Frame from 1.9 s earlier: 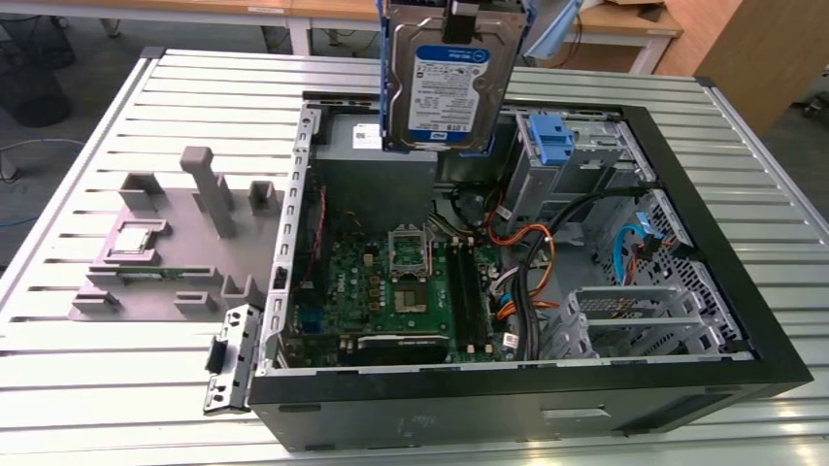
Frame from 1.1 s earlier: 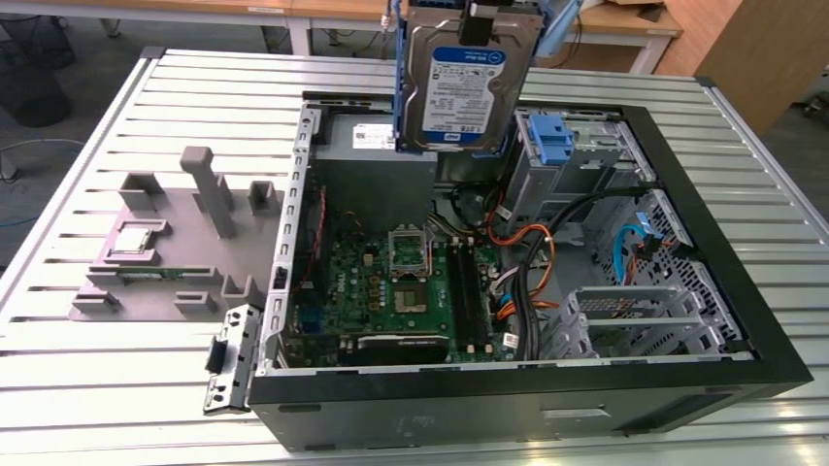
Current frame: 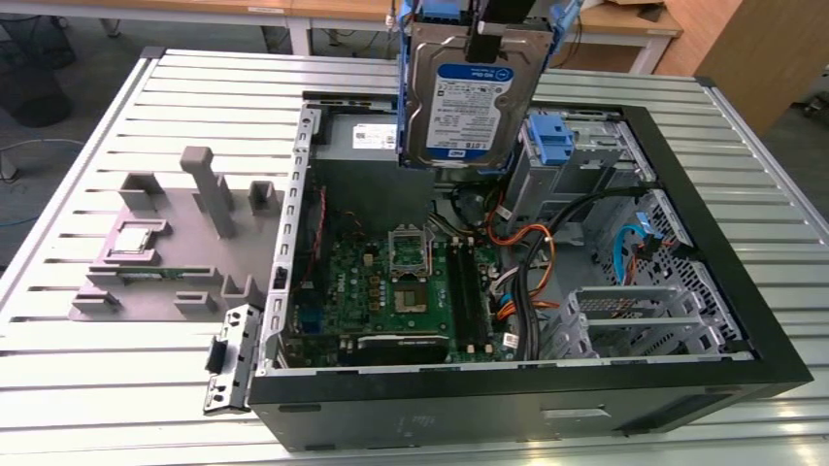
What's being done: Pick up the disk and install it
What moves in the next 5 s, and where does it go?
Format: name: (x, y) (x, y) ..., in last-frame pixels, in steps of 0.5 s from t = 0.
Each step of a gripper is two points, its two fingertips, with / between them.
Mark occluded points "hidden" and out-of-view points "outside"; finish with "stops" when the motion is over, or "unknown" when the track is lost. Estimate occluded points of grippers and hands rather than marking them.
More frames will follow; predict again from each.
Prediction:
hard disk in blue caddy: (469, 89) (471, 98) (473, 106) (474, 110) (475, 115) (476, 120) (477, 125) (478, 127) stops
black robot gripper: (482, 62)/(479, 52) (484, 72)/(482, 61) (486, 80)/(484, 69) (487, 85)/(485, 75) (489, 91)/(486, 80) (490, 97)/(487, 85) (491, 102)/(488, 90) (492, 105)/(489, 92) stops

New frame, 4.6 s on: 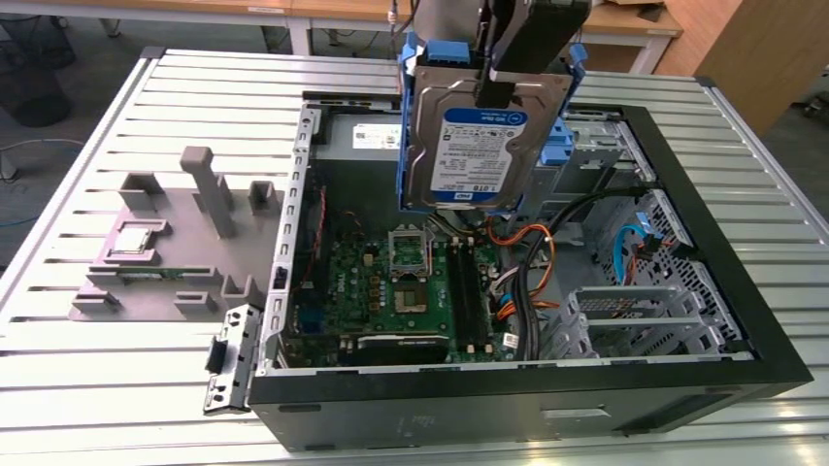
black robot gripper: (492, 107)/(490, 95) (499, 107)/(495, 95) (503, 107)/(499, 95) (503, 106)/(499, 93) (504, 105)/(500, 92) (504, 104)/(500, 91) (504, 104)/(500, 91) (505, 104)/(501, 91) stops

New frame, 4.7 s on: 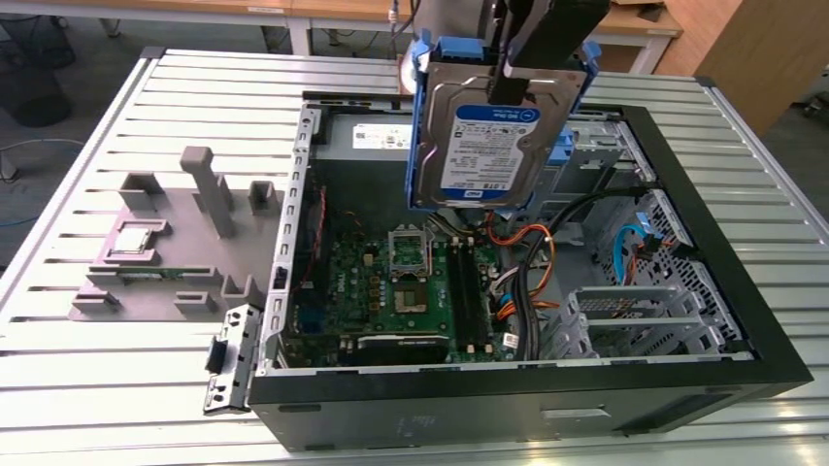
hard disk in blue caddy: (491, 127) (497, 131) (503, 135) (509, 138) (513, 146) (516, 150) (523, 150) stops
black robot gripper: (506, 104)/(503, 91) (514, 108)/(510, 95) (521, 113)/(517, 100) (528, 118)/(525, 105) (533, 126)/(530, 113) (537, 130)/(533, 117) (545, 130)/(540, 117) (551, 131)/(545, 118) stops

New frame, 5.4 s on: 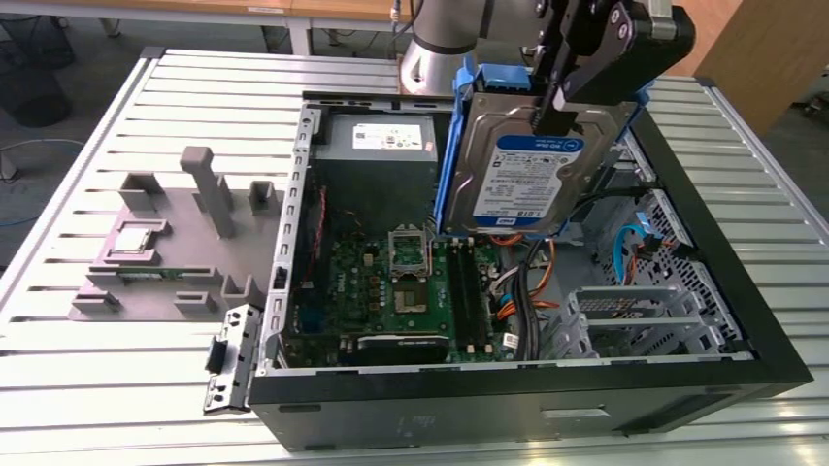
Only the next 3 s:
hard disk in blue caddy: (528, 153) (530, 157) (533, 163) (535, 168) (536, 171) (538, 172) (544, 172)
black robot gripper: (552, 135)/(547, 122) (554, 140)/(549, 126) (557, 146)/(552, 132) (560, 153)/(554, 138) (561, 156)/(556, 142) (562, 157)/(557, 142) (570, 157)/(564, 142)

